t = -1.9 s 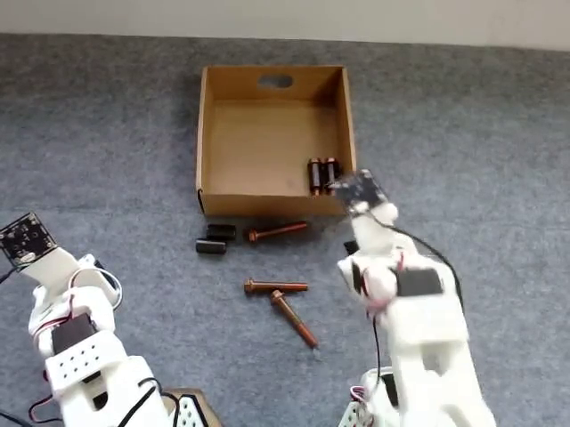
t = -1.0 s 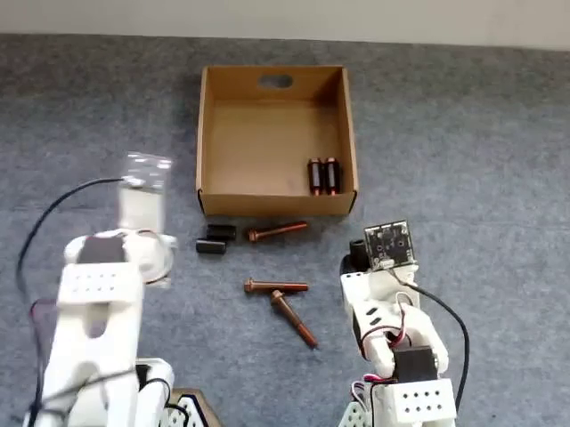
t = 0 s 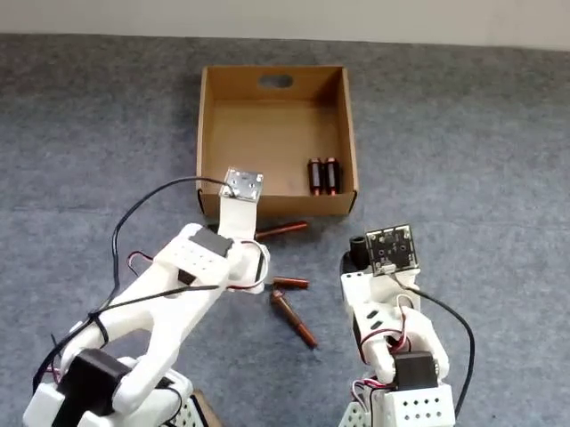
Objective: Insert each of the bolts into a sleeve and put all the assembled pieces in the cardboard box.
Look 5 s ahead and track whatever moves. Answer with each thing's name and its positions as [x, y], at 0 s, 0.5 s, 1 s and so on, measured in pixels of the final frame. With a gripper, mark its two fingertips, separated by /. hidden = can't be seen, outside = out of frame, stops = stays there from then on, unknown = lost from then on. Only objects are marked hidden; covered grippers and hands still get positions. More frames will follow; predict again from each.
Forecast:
copper bolt: [277, 282] [245, 274] [236, 278] [242, 291] [246, 301] [240, 300] [235, 300] [231, 302] [230, 302] [232, 297] [231, 261]
black sleeve: [359, 251] [359, 251] [359, 251] [359, 251] [359, 251] [359, 251] [359, 251] [359, 251] [359, 252] [359, 253] [343, 244]
left gripper: [249, 274]/[256, 286] [223, 270]/[231, 277] [216, 272]/[228, 275] [223, 277]/[239, 278] [229, 282]/[248, 281] [229, 285]/[247, 286] [229, 286]/[245, 288] [226, 286]/[243, 288] [225, 286]/[242, 288] [228, 281]/[240, 283] [227, 247]/[240, 248]
right gripper: [347, 255]/[369, 253] [347, 255]/[369, 253] [347, 255]/[369, 253] [347, 255]/[369, 253] [347, 255]/[369, 253] [347, 255]/[369, 253] [347, 255]/[369, 253] [347, 255]/[369, 253] [348, 256]/[369, 254] [347, 258]/[369, 255] [332, 248]/[353, 244]

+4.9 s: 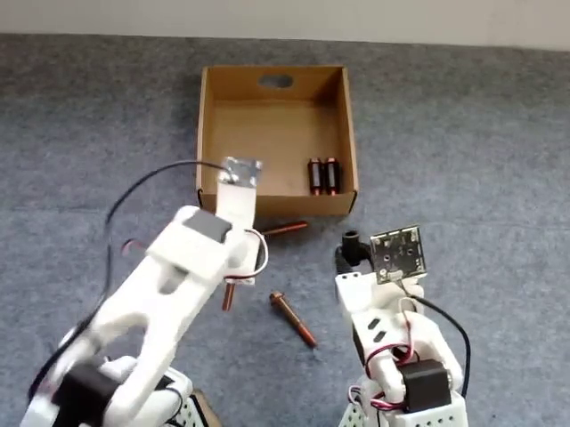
copper bolt: [232, 278] [224, 193] [254, 175] [280, 162] [293, 167] [304, 175] [302, 187] [298, 204] [295, 210] [298, 215] [300, 220]
black sleeve: [351, 246] [313, 237] [309, 226] [305, 218] [305, 218] hidden hidden hidden hidden hidden hidden
left gripper: [230, 261]/[241, 262] [216, 190]/[235, 189] [248, 169]/[267, 169] [276, 153]/[295, 153] [288, 157]/[307, 159] [300, 166]/[317, 167] [296, 180]/[314, 182] [291, 199]/[309, 201] [274, 206]/[293, 208] [210, 217]/[230, 218] [147, 228]/[166, 227]
right gripper: [339, 250]/[361, 246] [302, 239]/[322, 235] [296, 229]/[319, 224] [292, 221]/[316, 215] [292, 221]/[316, 215] [292, 221]/[316, 215] [292, 222]/[316, 217] stops

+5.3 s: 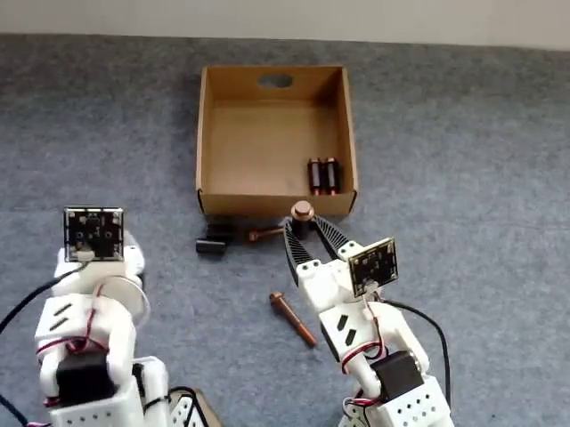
copper bolt: [302, 222] [302, 222] [302, 224] [305, 223] [311, 216] [310, 192] [298, 142] [290, 112] hidden [299, 175] [299, 177]
black sleeve: [301, 227] [301, 227] [301, 228] [304, 228] [310, 220] [310, 196] [298, 144] [290, 113] hidden [299, 175] [299, 176]
left gripper: [109, 235]/[128, 233] [117, 268]/[136, 268] [124, 286]/[143, 286] [130, 293]/[149, 294] [137, 289]/[156, 291] [142, 287]/[159, 289] stops
right gripper: [289, 223]/[313, 218] [289, 223]/[313, 218] [289, 225]/[313, 219] [291, 224]/[316, 219] [296, 218]/[324, 212] [296, 195]/[323, 189] [287, 146]/[309, 142] [282, 129]/[300, 126] [282, 160]/[299, 158] [290, 174]/[307, 172] [291, 176]/[307, 175]

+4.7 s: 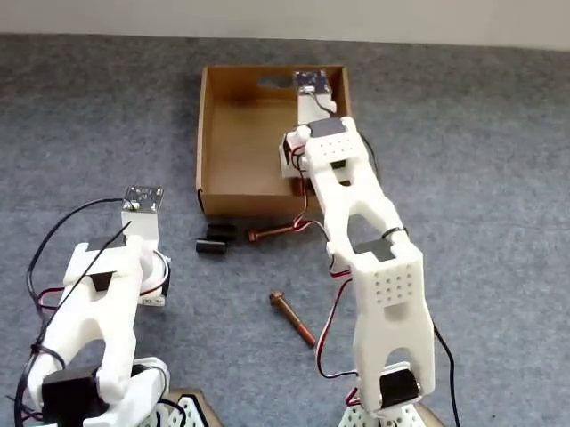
left gripper: [142, 287]/[159, 289] [142, 287]/[159, 289] [142, 287]/[159, 289] [142, 287]/[159, 289] [140, 287]/[158, 289] [134, 287]/[152, 288] [128, 287]/[146, 288] [117, 291]/[134, 289] [110, 293]/[128, 291] stops
right gripper: [291, 175]/[307, 173] [291, 177]/[307, 175] [290, 178]/[309, 176] [289, 173]/[309, 171] [286, 171]/[306, 169] [266, 201]/[284, 195] [247, 230]/[263, 221] [224, 260]/[237, 246] [208, 263]/[219, 246] [204, 257]/[214, 240] [206, 259]/[215, 239]

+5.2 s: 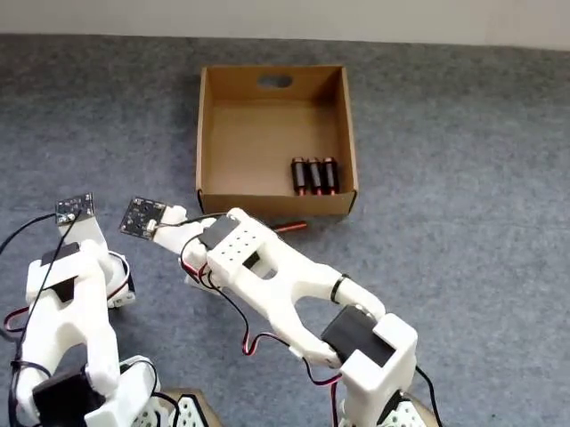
black sleeve: hidden hidden hidden hidden hidden hidden hidden hidden hidden [341, 270] [353, 266]
left gripper: [110, 293]/[128, 291] [110, 293]/[128, 291] [110, 293]/[128, 291] [110, 293]/[128, 291] [110, 293]/[128, 291] [110, 293]/[128, 291] [110, 293]/[128, 291] [110, 293]/[128, 291] [110, 293]/[128, 291] [112, 292]/[130, 290] [169, 288]/[189, 288]
right gripper: [208, 260]/[216, 239] [208, 258]/[215, 240] [209, 256]/[215, 240] [220, 258]/[226, 245] [275, 278]/[285, 267] [329, 298]/[344, 290] [339, 299]/[354, 292] [332, 304]/[347, 296] [336, 296]/[351, 289] [330, 275]/[351, 270] [342, 270]/[363, 266]

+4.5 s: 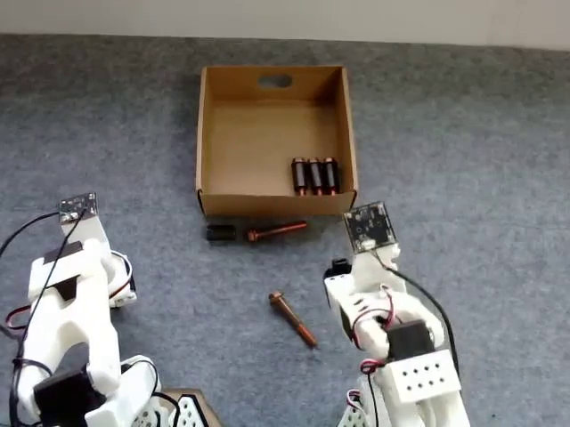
black sleeve: [341, 270] [353, 266] [364, 263] [369, 262] stops
copper bolt: [293, 318] [293, 318] [293, 318] [292, 319] [291, 321] [287, 324] [281, 328] [276, 332] [273, 334] [273, 339] [273, 338]
left gripper: [112, 292]/[130, 290] [169, 288]/[189, 288] [227, 285]/[247, 286] [256, 290]/[276, 290] [266, 300]/[284, 298] [265, 302]/[282, 300] [255, 299]/[273, 298] [245, 296]/[265, 295] [251, 300]/[272, 299] [258, 321]/[275, 318] [258, 324]/[275, 321]
right gripper: [330, 275]/[351, 270] [342, 270]/[363, 266] [353, 265]/[375, 263] [357, 262]/[379, 262] stops

